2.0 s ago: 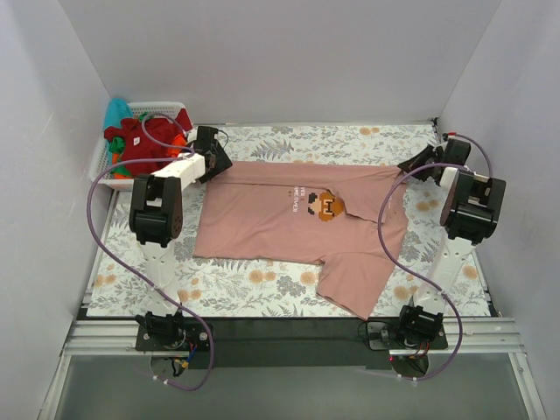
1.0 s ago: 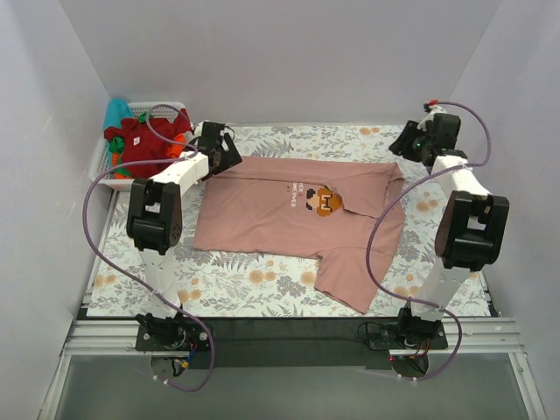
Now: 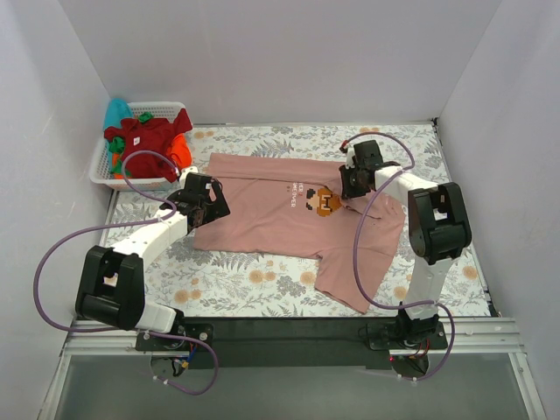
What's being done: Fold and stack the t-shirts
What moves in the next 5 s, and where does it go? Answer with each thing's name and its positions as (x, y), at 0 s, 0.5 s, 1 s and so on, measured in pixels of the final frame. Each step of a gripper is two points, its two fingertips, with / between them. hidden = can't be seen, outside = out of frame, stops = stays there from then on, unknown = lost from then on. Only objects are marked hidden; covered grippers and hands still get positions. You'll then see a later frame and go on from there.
robot's right gripper: (344, 197)/(346, 196) (360, 193)/(360, 193) (328, 196)/(333, 194) (340, 202)/(344, 199) (347, 199)/(349, 197) (344, 201)/(346, 200) (344, 201)/(344, 201) (339, 199)/(339, 199) (342, 198)/(346, 196) (331, 203)/(334, 200) (335, 209)/(336, 209)

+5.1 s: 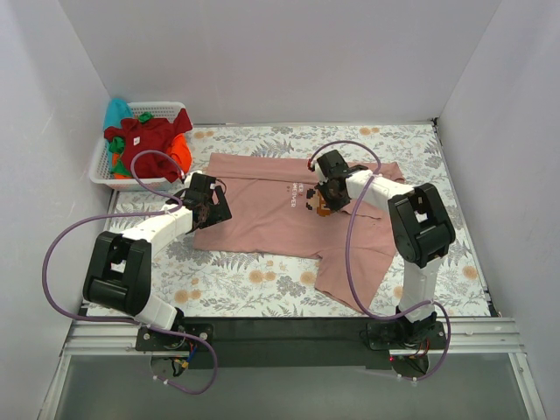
pink t-shirt with pixel print: (309, 219) (309, 219) (309, 219) (309, 219) (308, 218) (314, 206) stops
robot's left gripper: (197, 226)/(225, 216) (197, 226)/(225, 217) (205, 203)/(231, 193) (212, 184)/(236, 173) (209, 180)/(233, 169) (214, 174)/(236, 162) (214, 175)/(235, 161) (197, 196)/(222, 180) (192, 251)/(217, 236) (197, 247)/(217, 234) (206, 240)/(209, 238)
robot's right gripper: (335, 209)/(335, 209) (329, 208)/(329, 208) (350, 194)/(359, 193) (391, 171)/(399, 174) (388, 171)/(392, 173) (394, 161)/(394, 161) (391, 153)/(399, 157) (392, 178)/(408, 185) (390, 223)/(406, 229) (389, 230)/(404, 236) (392, 232)/(408, 239)

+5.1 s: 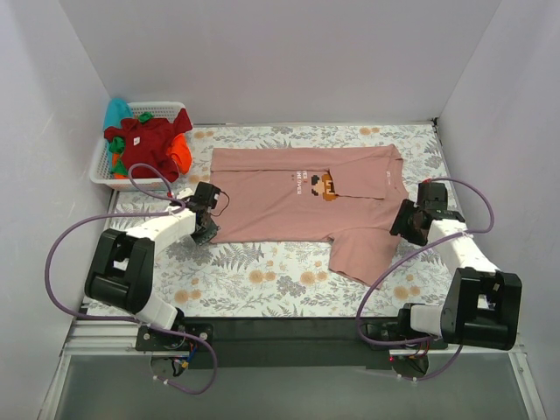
pink t-shirt with pixel print: (315, 205) (314, 206) (313, 206) (314, 207) (315, 209) (313, 195) (312, 192) stops
robot's left gripper: (206, 240)/(207, 239) (203, 241)/(205, 240) (203, 241)/(205, 240) (200, 239)/(202, 238) (198, 231)/(200, 230) (201, 212)/(202, 211) (204, 205)/(206, 204) (194, 206)/(213, 196) (187, 231)/(209, 217) (185, 240)/(209, 226) (185, 239)/(208, 225)
robot's right gripper: (393, 233)/(409, 239) (394, 233)/(401, 237) (394, 230)/(401, 234) (400, 234)/(400, 234) (406, 230)/(406, 230) (404, 203)/(404, 203) (402, 201)/(402, 201) (397, 196)/(408, 202) (384, 231)/(396, 236) (383, 246)/(394, 250) (385, 241)/(385, 241)

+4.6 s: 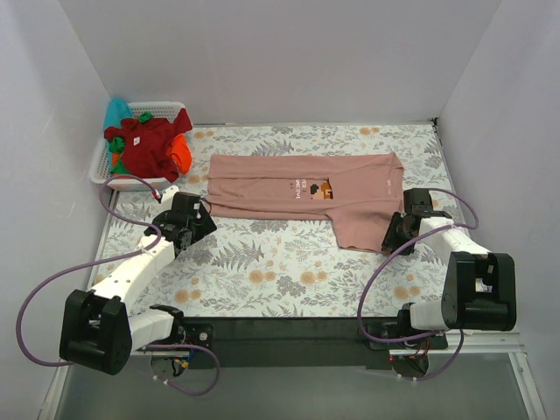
robot's left gripper: (185, 239)/(209, 226) (185, 239)/(208, 226) (185, 240)/(208, 227) (186, 243)/(210, 230) (208, 213)/(224, 204) (218, 199)/(230, 192) (210, 210)/(223, 202) (192, 225)/(211, 211) (197, 222)/(213, 210) (203, 217)/(209, 212) (204, 215)/(206, 213)
robot's right gripper: (384, 248)/(391, 252) (384, 218)/(384, 218) (375, 156)/(375, 156) (371, 158)/(372, 159) (382, 157)/(390, 161) (383, 180)/(391, 184) (386, 192)/(394, 196) (393, 203)/(402, 210) (399, 209)/(408, 217) (398, 204)/(406, 209) (403, 211)/(403, 211)

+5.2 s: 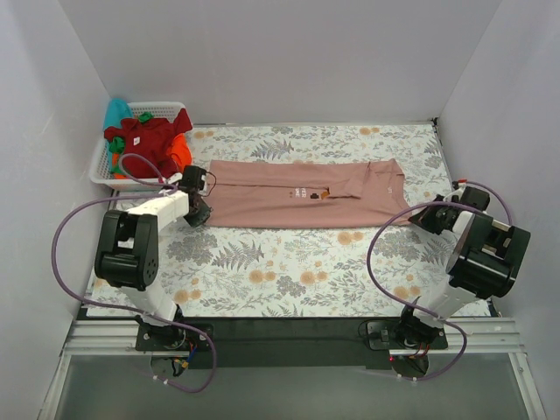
pink t-shirt with pixel print: (307, 195) (307, 210) stops
robot's left gripper: (201, 223)/(202, 222) (192, 260)/(203, 248) (177, 243)/(199, 226) (179, 241)/(202, 226) stops
robot's right gripper: (411, 219)/(411, 219) (416, 229)/(420, 233) (375, 201)/(385, 206) (353, 207)/(359, 212) (356, 207)/(356, 207) (357, 203)/(363, 208) (357, 204)/(365, 203) (353, 208)/(360, 203) (357, 211)/(362, 207) (356, 209)/(356, 209) (362, 215)/(362, 215)

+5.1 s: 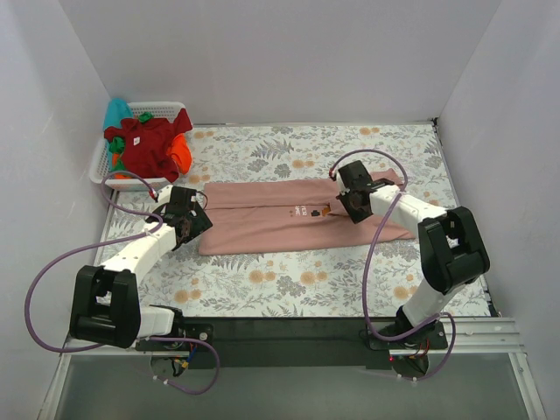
pink t-shirt with pixel print: (307, 213) (307, 213) (307, 213) (308, 213) (309, 213) (307, 212) (305, 216) (309, 227) (310, 221) (310, 215) (311, 213)
robot's left gripper: (181, 241)/(204, 226) (182, 242)/(205, 228) (196, 236)/(218, 224) (200, 249)/(219, 237) (200, 236)/(224, 223) (221, 202)/(237, 196) (226, 249)/(240, 240) (235, 276)/(261, 263) (226, 257)/(252, 248) (225, 266)/(251, 257) (226, 265)/(251, 256)
robot's right gripper: (360, 218)/(360, 218) (353, 222)/(357, 219) (366, 198)/(372, 198) (382, 207)/(386, 210) (384, 200)/(391, 204) (377, 221)/(379, 223) (376, 177)/(379, 179) (362, 167)/(367, 169) (340, 183)/(344, 184) (340, 154)/(345, 155) (340, 167)/(348, 168)

